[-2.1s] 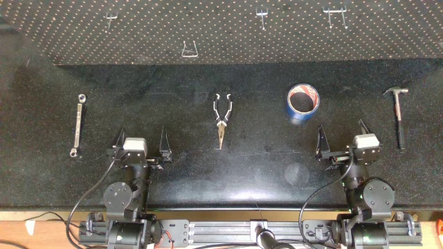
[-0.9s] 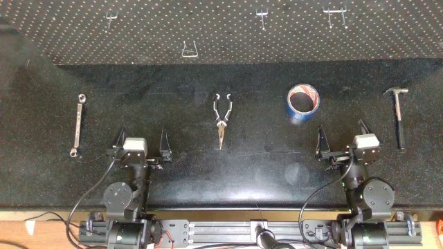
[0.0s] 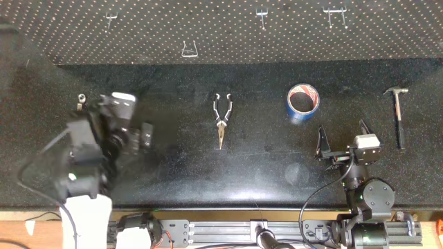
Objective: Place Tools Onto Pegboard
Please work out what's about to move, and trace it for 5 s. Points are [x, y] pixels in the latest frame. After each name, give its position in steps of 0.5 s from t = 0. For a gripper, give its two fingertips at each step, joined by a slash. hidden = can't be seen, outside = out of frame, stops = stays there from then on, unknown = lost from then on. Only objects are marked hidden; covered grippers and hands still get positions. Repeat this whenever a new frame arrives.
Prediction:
silver wrench: [78, 126] [78, 126] [78, 126] [78, 126] [83, 119] [93, 101] [104, 84] [111, 67] [114, 60] [115, 53] [117, 48]
left gripper: [112, 133]/[150, 136] [64, 130]/[98, 131] [71, 122]/[95, 123] [73, 122]/[88, 123] [80, 115]/[86, 116] [91, 101]/[97, 101] [102, 86]/[108, 86] [109, 71]/[116, 71] [112, 62]/[118, 62] [113, 55]/[119, 55] [139, 69]/[152, 69]

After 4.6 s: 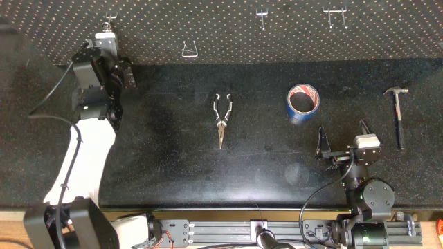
silver wrench: [115, 51] [118, 48] [120, 44] [123, 41] stops
left gripper: [113, 53]/[119, 53] [145, 72]/[161, 73] [177, 92]/[202, 92] [210, 111]/[244, 112] [209, 107]/[241, 108] [208, 104]/[239, 105] [208, 104]/[238, 105] [208, 104]/[239, 105] [208, 105]/[237, 106] [212, 106]/[232, 106] [213, 106]/[230, 106]

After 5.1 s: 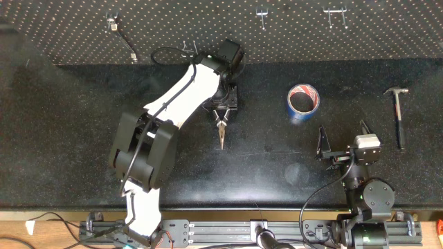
needle-nose pliers: [221, 119] hidden hidden hidden hidden hidden [183, 47] stops
blue tape roll: [302, 102] [302, 102] [302, 102] [302, 102] [302, 102] [302, 102] [302, 102] [302, 102] [302, 102] [302, 102] [291, 84]
left gripper: [213, 106]/[230, 106] [201, 86]/[217, 84] [189, 65]/[204, 62] [177, 45]/[190, 39] [167, 57]/[183, 51] [137, 92]/[163, 84] [108, 127]/[143, 117] [123, 127]/[162, 124] stops
right gripper: [321, 125]/[361, 119] [321, 125]/[361, 119] [321, 125]/[361, 119] [321, 125]/[361, 119] [321, 125]/[361, 119] [322, 125]/[362, 119] [322, 124]/[362, 119] [322, 124]/[362, 119] [323, 124]/[363, 119] [276, 95]/[305, 90] [270, 82]/[290, 78]

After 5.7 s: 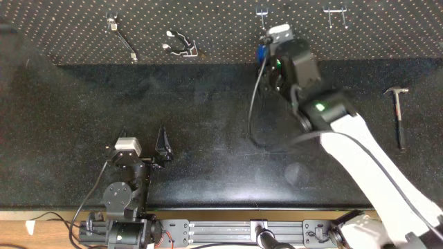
blue tape roll: [276, 57] [269, 37] [265, 25] [262, 27] stops
black-handled claw hammer: [398, 116] [398, 116] [398, 116] [398, 116] [398, 116] [396, 115] [404, 60] [338, 43] [332, 28] stops
right gripper: [263, 63]/[268, 62] [257, 45]/[262, 43] [281, 53]/[292, 52] [353, 101]/[378, 101] [384, 120]/[409, 120] [390, 120]/[403, 120] [398, 75]/[406, 76] [337, 64]/[345, 62] [322, 61]/[346, 56] [310, 110]/[347, 98] [320, 122]/[359, 115]

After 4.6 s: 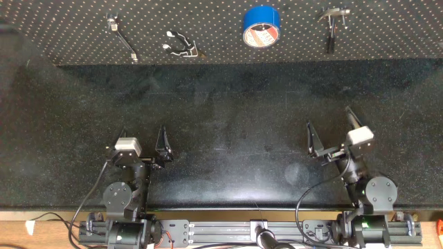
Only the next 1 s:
right gripper: [308, 120]/[347, 107] [322, 123]/[362, 117] [325, 123]/[366, 120]

